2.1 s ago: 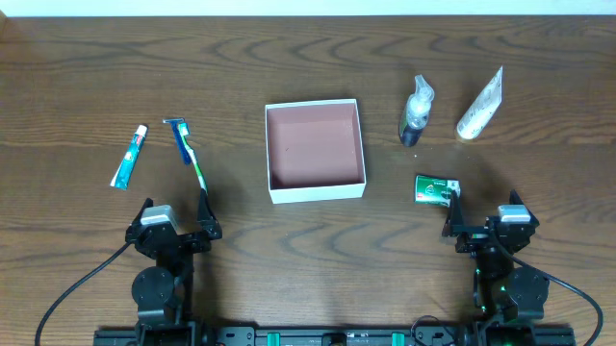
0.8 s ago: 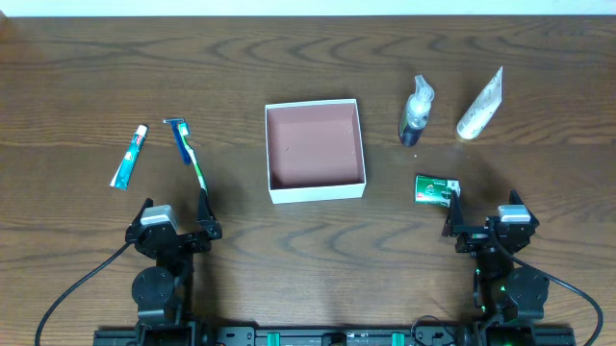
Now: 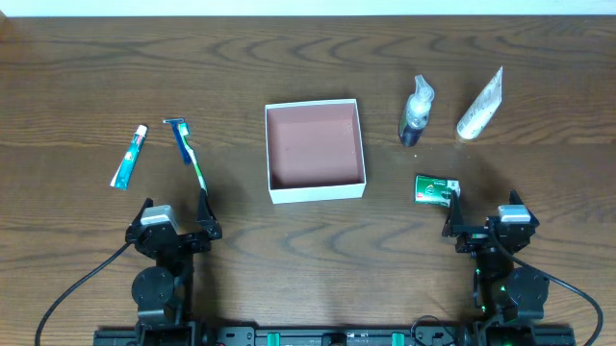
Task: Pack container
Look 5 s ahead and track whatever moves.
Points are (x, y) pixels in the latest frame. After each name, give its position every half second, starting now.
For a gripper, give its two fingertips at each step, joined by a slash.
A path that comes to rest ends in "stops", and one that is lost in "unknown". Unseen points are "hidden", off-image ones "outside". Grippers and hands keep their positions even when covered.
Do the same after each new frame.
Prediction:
white cosmetic tube: (481, 106) (481, 106) (481, 106) (481, 106) (481, 106) (481, 106) (481, 106) (486, 105) (497, 104) (508, 103) (441, 94)
robot's right gripper: (455, 193)/(509, 192) (450, 193)/(503, 189) (462, 162)/(520, 157) (451, 104)/(505, 97) (486, 86)/(538, 93) (493, 82)/(534, 95) (482, 79)/(505, 84) (489, 81)/(503, 84) (497, 85)/(497, 85) (523, 82)/(523, 82) (487, 86)/(487, 86)

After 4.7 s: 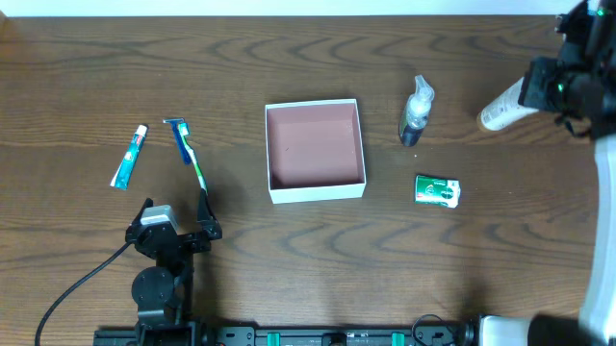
white cosmetic tube: (511, 103) (406, 89) (333, 96) (286, 109) (286, 111) (284, 109) stops
robot's right gripper: (534, 81)/(534, 81) (436, 73)/(436, 73) (309, 88)/(309, 88) (289, 92)/(289, 92) (289, 97)/(289, 97) (285, 93)/(285, 93) (263, 104)/(286, 99) (256, 107)/(282, 102) (268, 105)/(290, 104) (275, 104)/(287, 105) (262, 103)/(301, 108)

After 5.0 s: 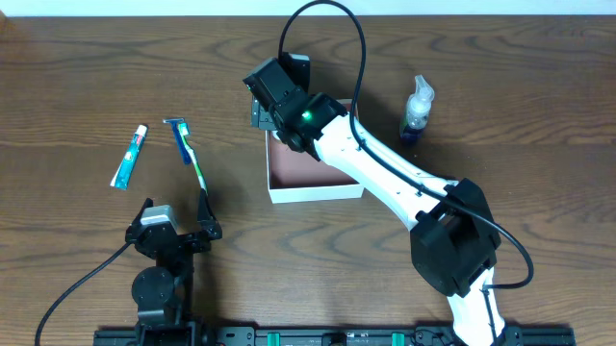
clear pump bottle with blue liquid: (417, 112) (417, 112) (417, 112) (417, 112) (417, 112) (417, 112) (417, 114) (422, 111) (394, 97) (342, 102) (317, 112)
robot's right gripper: (262, 103)/(301, 108) (246, 80)/(300, 76) (369, 54)/(429, 57) (411, 82)/(462, 81) (401, 112)/(438, 108) (403, 101)/(436, 97) (411, 96)/(429, 93) (417, 93)/(424, 92) (409, 60)/(418, 57) (324, 74)/(331, 70) (298, 95)/(304, 91)

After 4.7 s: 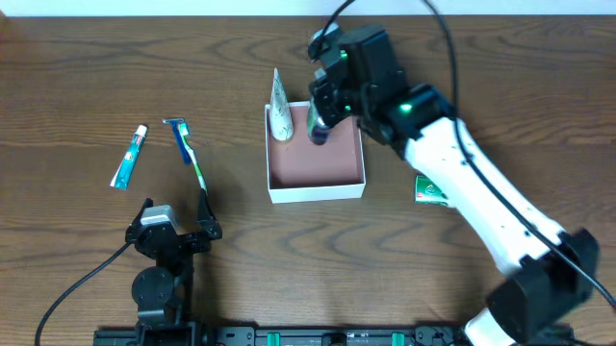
clear pump bottle with blue liquid: (321, 111) (315, 114) (309, 117) stops
robot's right gripper: (312, 88)/(319, 84) (298, 97)/(304, 93) (298, 96)/(304, 92) (297, 98)/(303, 94) (297, 102)/(303, 99) (289, 102)/(307, 91) (286, 102)/(310, 87) (335, 112)/(368, 100) (349, 153)/(383, 147) (352, 167)/(383, 163) (360, 172)/(390, 169)

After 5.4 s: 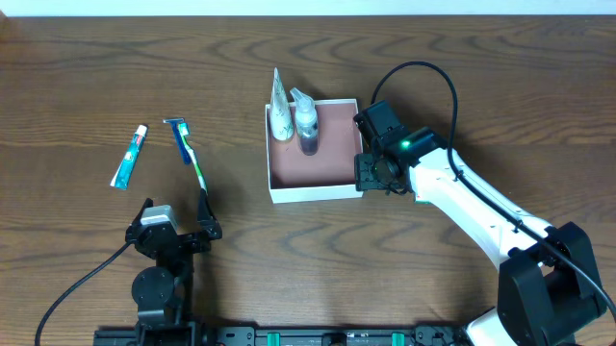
green soap packet: (437, 190) (437, 190) (437, 190) (437, 190) (437, 190) (439, 193) (436, 191) (429, 138) (352, 119) (314, 142) (291, 157)
robot's right gripper: (363, 177)/(393, 176) (355, 158)/(389, 156) (415, 149)/(465, 166) (417, 178)/(448, 213) (424, 176)/(439, 217) (434, 186)/(444, 207) (429, 188)/(444, 199) (421, 136)/(438, 140) (343, 122)/(359, 119) (298, 153)/(316, 150) (293, 155)/(302, 154)

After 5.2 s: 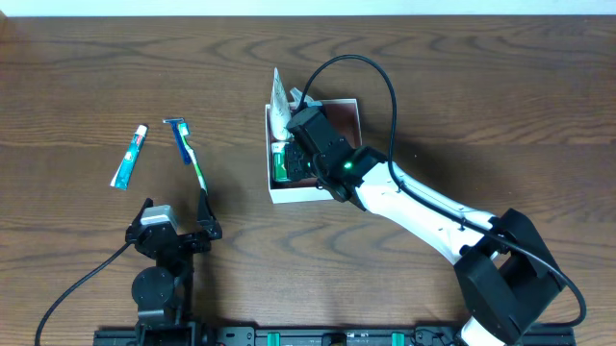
robot's left gripper: (152, 202)/(205, 197) (152, 202)/(205, 197) (152, 202)/(205, 197) (152, 202)/(205, 197) (152, 201)/(205, 197) (144, 201)/(198, 193) (132, 140)/(186, 124) (137, 140)/(184, 130) (102, 149)/(148, 142) (112, 146)/(156, 148) (117, 150)/(156, 152)
robot's right gripper: (290, 153)/(299, 152) (284, 155)/(295, 154) (316, 142)/(353, 139) (440, 122)/(489, 143) (471, 133)/(514, 161) stops

